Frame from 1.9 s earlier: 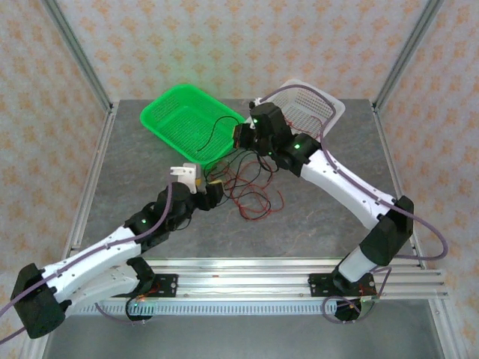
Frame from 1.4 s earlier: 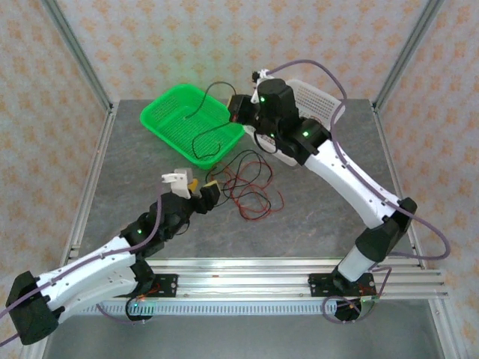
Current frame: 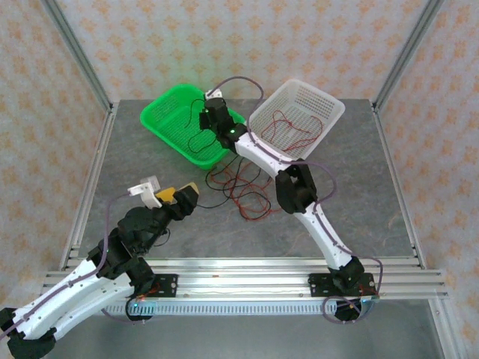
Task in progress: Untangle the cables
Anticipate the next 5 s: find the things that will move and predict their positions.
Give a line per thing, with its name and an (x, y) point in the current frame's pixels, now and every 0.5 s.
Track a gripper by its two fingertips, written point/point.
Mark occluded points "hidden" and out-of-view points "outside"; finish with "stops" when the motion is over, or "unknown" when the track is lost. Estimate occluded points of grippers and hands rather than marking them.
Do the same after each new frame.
black cable: (242, 195) (242, 195) (242, 195) (242, 195) (242, 195) (242, 195) (242, 195) (242, 195) (242, 185) (241, 174) (241, 164)
robot's left gripper: (174, 188)/(194, 184) (161, 185)/(182, 177) (169, 196)/(190, 189) (193, 198)/(211, 196) (218, 198)/(230, 198) (219, 192)/(226, 191) (219, 194)/(227, 193) (225, 191)/(225, 191) (237, 170)/(237, 170) (240, 156)/(240, 156) (240, 138)/(240, 138)
robot's right gripper: (207, 110)/(207, 110) (202, 116)/(215, 114) (209, 106)/(226, 105) (218, 99)/(232, 99) (246, 133)/(260, 133) (260, 148)/(274, 149) (266, 156)/(279, 157) (268, 164)/(281, 166) (260, 170)/(271, 172) (253, 169)/(263, 173) (250, 178)/(258, 182)

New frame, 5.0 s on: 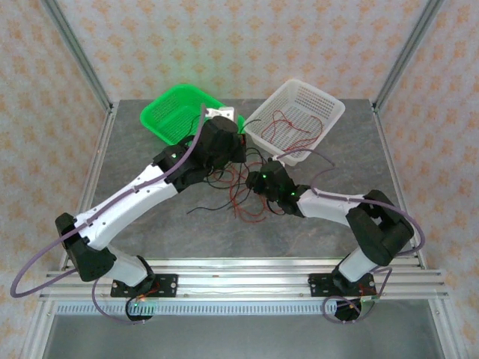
black cable: (241, 164) (229, 141) (218, 118) (207, 108) (205, 114) (207, 124) (205, 130) stops
robot's left gripper: (240, 139)/(240, 139) (234, 118)/(234, 118) (213, 91)/(213, 91) (191, 78)/(191, 78) (183, 75)/(183, 75) (192, 108)/(192, 108) (185, 118)/(197, 114) (184, 115)/(198, 110) (184, 112)/(201, 107) (179, 130)/(196, 124) (178, 131)/(194, 125)
robot's right gripper: (250, 178)/(258, 182) (254, 191)/(262, 195) (256, 192)/(264, 196) (263, 183)/(271, 186) (270, 187)/(279, 191) (272, 189)/(281, 192) (274, 192)/(283, 196) (273, 196)/(283, 200) (266, 197)/(275, 199) (264, 196)/(269, 197) (264, 186)/(264, 186)

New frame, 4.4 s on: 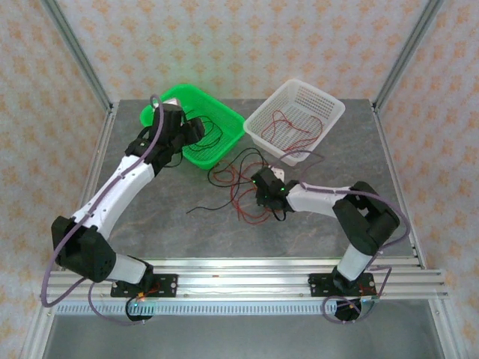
black cable: (237, 169) (237, 169) (236, 168) (237, 168) (240, 168) (248, 170) (257, 171) stops
red cable: (247, 197) (245, 194) (241, 187) (243, 169) (247, 143) (257, 115) (266, 87) (273, 79) (279, 71) (288, 58) (301, 36)
red cable: (234, 177) (234, 176) (232, 176) (233, 178) (235, 182) (239, 182) (243, 182) (243, 183) (243, 184) (240, 187) (235, 191)
robot's left gripper: (180, 130)/(197, 125) (178, 130)/(195, 124) (183, 135)/(200, 129) (197, 147)/(212, 143) (204, 155)/(220, 152) (207, 158)/(222, 156) (211, 162)/(226, 160) (236, 171)/(251, 175) (252, 152)/(266, 157) (253, 163)/(253, 163) (240, 179)/(240, 179)
robot's right gripper: (263, 196)/(270, 197) (266, 192)/(266, 192) (256, 174)/(256, 174) (256, 152)/(256, 152) (268, 121)/(268, 121) (280, 81)/(281, 81) (289, 49)/(289, 49) (306, 13)/(306, 13) (306, 14)/(306, 14) (320, 10)/(321, 10) outside

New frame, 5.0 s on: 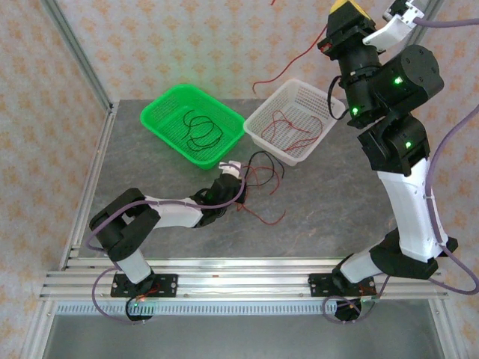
red cable: (301, 36) (299, 45) (293, 82) (288, 120) (287, 130) (288, 132) stops
red cable: (235, 191) (237, 190) (234, 190) (232, 191) (230, 189) (228, 186) (226, 183) (226, 183) (226, 183) (229, 181) (233, 176)
robot's left gripper: (240, 179)/(241, 179) (235, 165)/(248, 169) (226, 152)/(244, 156) (229, 154)/(246, 159) (226, 160)/(242, 163) (213, 178)/(228, 179) (211, 198)/(225, 199) (209, 201)/(220, 201) (218, 198)/(218, 198) (227, 183)/(227, 183) (229, 178)/(229, 178)
robot's right gripper: outside (336, 3)/(337, 3) (318, 52)/(318, 52) (304, 94)/(304, 94) (299, 119)/(299, 119) (295, 115)/(306, 118) (293, 109)/(307, 114) (290, 144)/(302, 149) (298, 153)/(309, 158) (281, 163)/(290, 168) (253, 175)/(260, 179)

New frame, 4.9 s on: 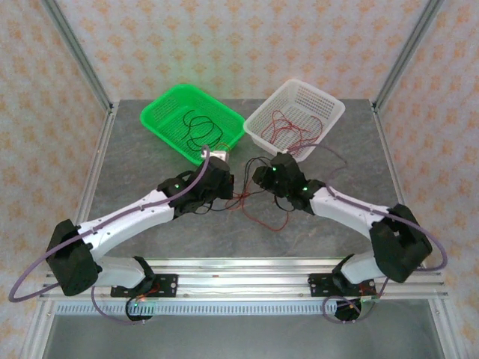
black cable: (225, 195) (226, 196) (228, 193) (235, 183) (240, 175) (234, 165) (234, 168) (233, 175) stops
black cable: (254, 176) (252, 177) (253, 174) (253, 175) (252, 178) (252, 179) (262, 183) (271, 187) (275, 189) stops
red cable: (232, 179) (234, 162) (234, 143) (232, 121) (224, 94) (206, 78) (197, 73) (187, 75) (195, 88) (205, 94) (207, 93)
red cable: (263, 202) (260, 203) (254, 195) (249, 183) (241, 181) (237, 196) (246, 202) (253, 204) stops
robot's left gripper: (228, 180)/(228, 180) (234, 161)/(234, 161) (236, 134)/(236, 134) (231, 112)/(231, 112) (219, 74)/(219, 74) (198, 55)/(198, 55) (185, 45)/(185, 45) (167, 47)/(167, 47) (200, 80)/(200, 80) (199, 74)/(199, 74) (203, 76)/(203, 76)
robot's right gripper: (257, 174)/(264, 178) (245, 188)/(250, 191) (244, 186)/(246, 187) (245, 185)/(246, 186) (250, 187)/(252, 188) (255, 188)/(256, 189) (275, 189)/(276, 190) (294, 194)/(296, 196) (253, 161)/(266, 158) (221, 161)/(233, 160) (227, 144)/(237, 146)

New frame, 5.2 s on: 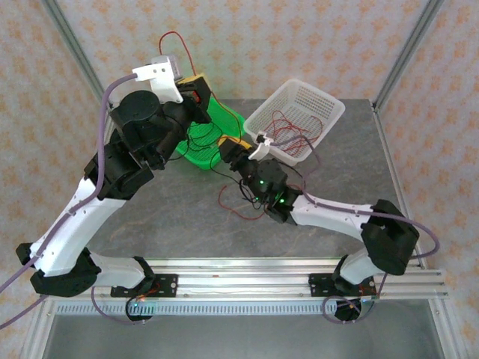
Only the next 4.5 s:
black cable: (233, 178) (231, 179) (222, 194) stops
red cable: (207, 93) (204, 93) (192, 91) (228, 85) (266, 92) (277, 109) (287, 125) (290, 134) stops
robot's left gripper: (202, 76)/(202, 76) (197, 75)/(197, 75) (185, 66)/(185, 66) (226, 66)/(226, 66) (267, 74)/(267, 74) (290, 99)/(290, 99) (286, 120)/(286, 120) (273, 131)/(287, 137) (273, 128)/(288, 132) (268, 120)/(282, 122)
robot's right gripper: (224, 137)/(234, 139) (238, 146)/(243, 150) (258, 177)/(266, 181) (281, 169)/(294, 176) (301, 179)/(315, 186) (304, 183)/(319, 190) (303, 185)/(319, 191) (299, 186)/(315, 192) (297, 182)/(314, 189) (291, 184)/(308, 190)

